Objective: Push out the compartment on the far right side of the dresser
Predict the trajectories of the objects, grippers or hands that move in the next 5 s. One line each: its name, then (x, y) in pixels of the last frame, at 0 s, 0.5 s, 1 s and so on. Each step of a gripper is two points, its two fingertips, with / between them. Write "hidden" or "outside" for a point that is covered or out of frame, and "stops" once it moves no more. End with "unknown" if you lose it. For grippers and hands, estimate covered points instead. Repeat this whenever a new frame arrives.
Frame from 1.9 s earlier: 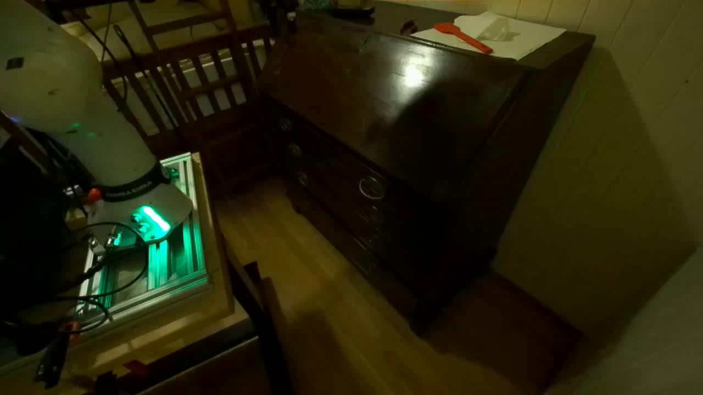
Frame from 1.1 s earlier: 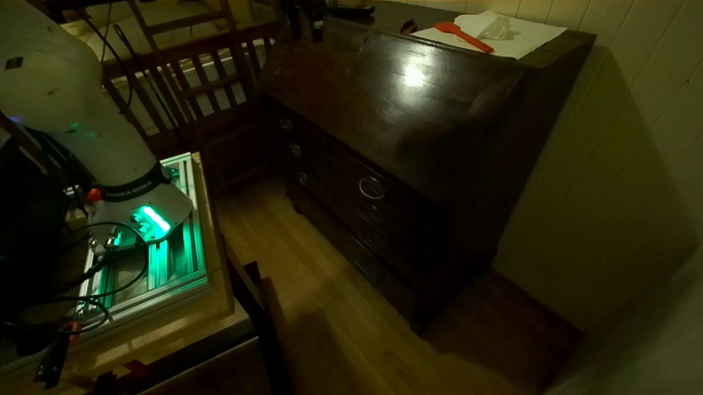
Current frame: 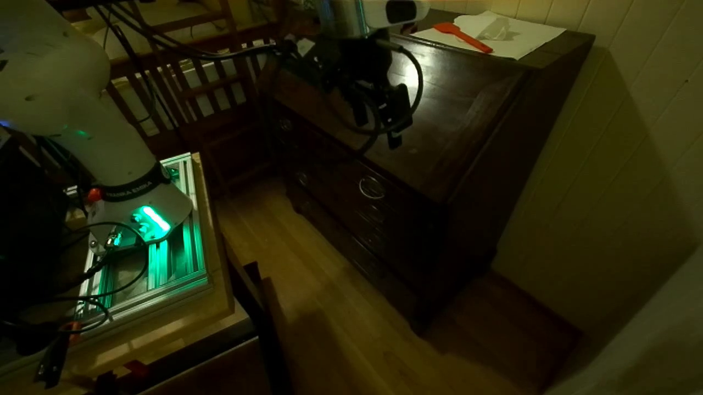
gripper: (395, 146)/(365, 126) (409, 188)/(386, 161) (415, 226)/(396, 198) (418, 224)/(398, 196) (426, 244)/(409, 216) (441, 246)/(425, 219) (438, 252)/(425, 225) (435, 248)/(425, 227) (439, 251)/(423, 229) (429, 247)/(412, 228) (432, 244)/(416, 226)

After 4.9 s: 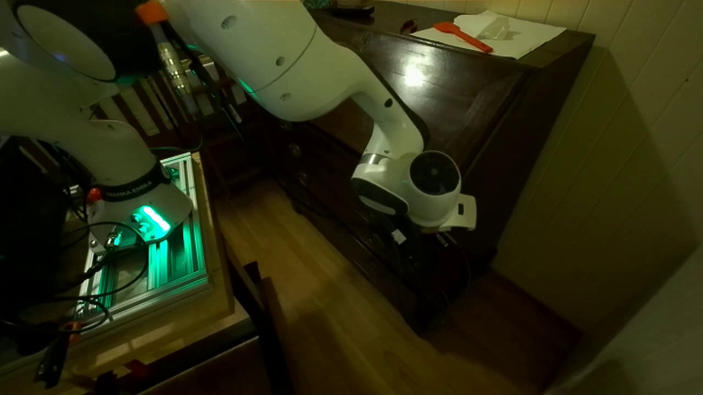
gripper: (431, 246)/(415, 228) (434, 234)/(418, 218) (435, 235)/(420, 220) (440, 237)/(426, 225) (437, 239)/(424, 226) (432, 234)/(425, 227) (426, 239)/(419, 232) (407, 255)/(400, 248) (402, 260)/(392, 248) (400, 247)/(379, 222) (413, 242)/(386, 220)

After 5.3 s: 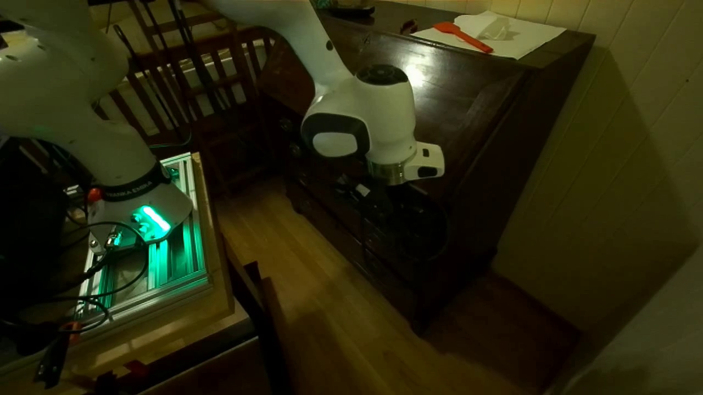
dark wooden pull-out slide: (431, 224) (431, 224) (431, 224) (431, 224) (431, 224) (426, 229) (420, 234) stops
gripper: (415, 239)/(387, 220) (420, 238)/(396, 222) (428, 240)/(407, 226) (424, 238)/(412, 230) (422, 236)/(415, 231) (416, 241)/(409, 236) (400, 255)/(393, 249) (394, 260)/(388, 254) stops

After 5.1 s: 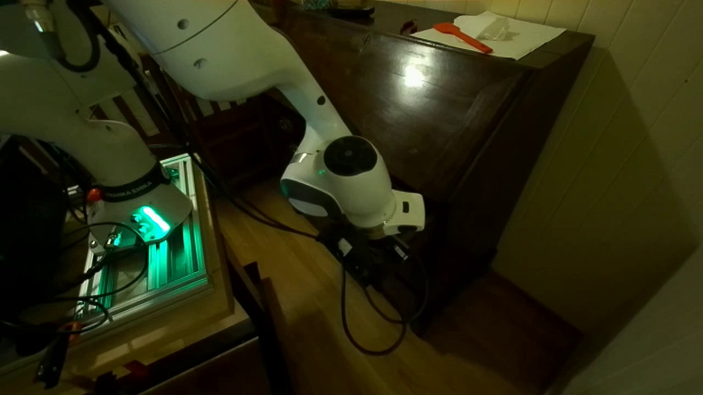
gripper: (394, 260)/(388, 254) (394, 261)/(388, 255) (385, 276)/(371, 261) (388, 277)/(367, 251) (390, 271)/(367, 247) (393, 260)/(372, 243) (390, 258)/(375, 247) (396, 260)/(377, 246) (391, 258)/(378, 248) (387, 262)/(376, 253) (386, 263)/(379, 257)

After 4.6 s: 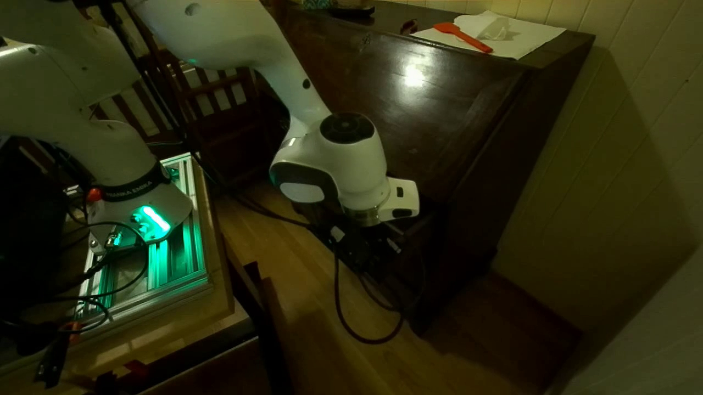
dark wooden pull-out slide: (415, 239) (412, 242) (409, 246) (404, 249) (402, 251) (396, 257) (392, 261) stops
gripper: (386, 261)/(378, 254) (384, 265)/(377, 259) (380, 268)/(374, 262) (373, 271)/(367, 265) (371, 269)/(365, 263) (356, 285)/(349, 278) (341, 299)/(335, 292) stops

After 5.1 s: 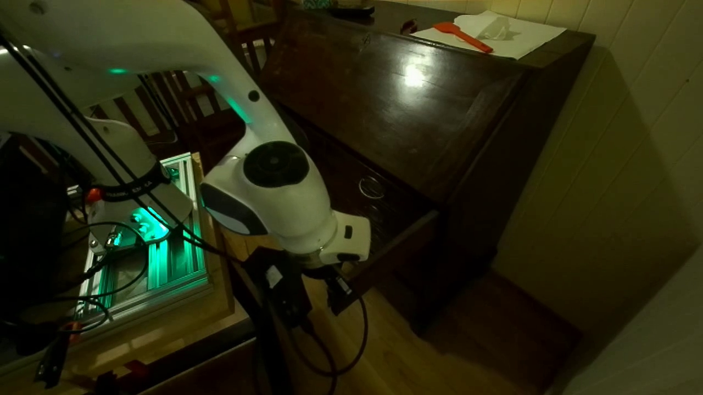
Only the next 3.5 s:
gripper: (340, 294)/(334, 287) (340, 294)/(334, 287) (340, 295)/(334, 287) (341, 298)/(335, 291) (335, 304)/(318, 284) (334, 294)/(308, 266) (328, 249)/(305, 224) (317, 209)/(297, 185)

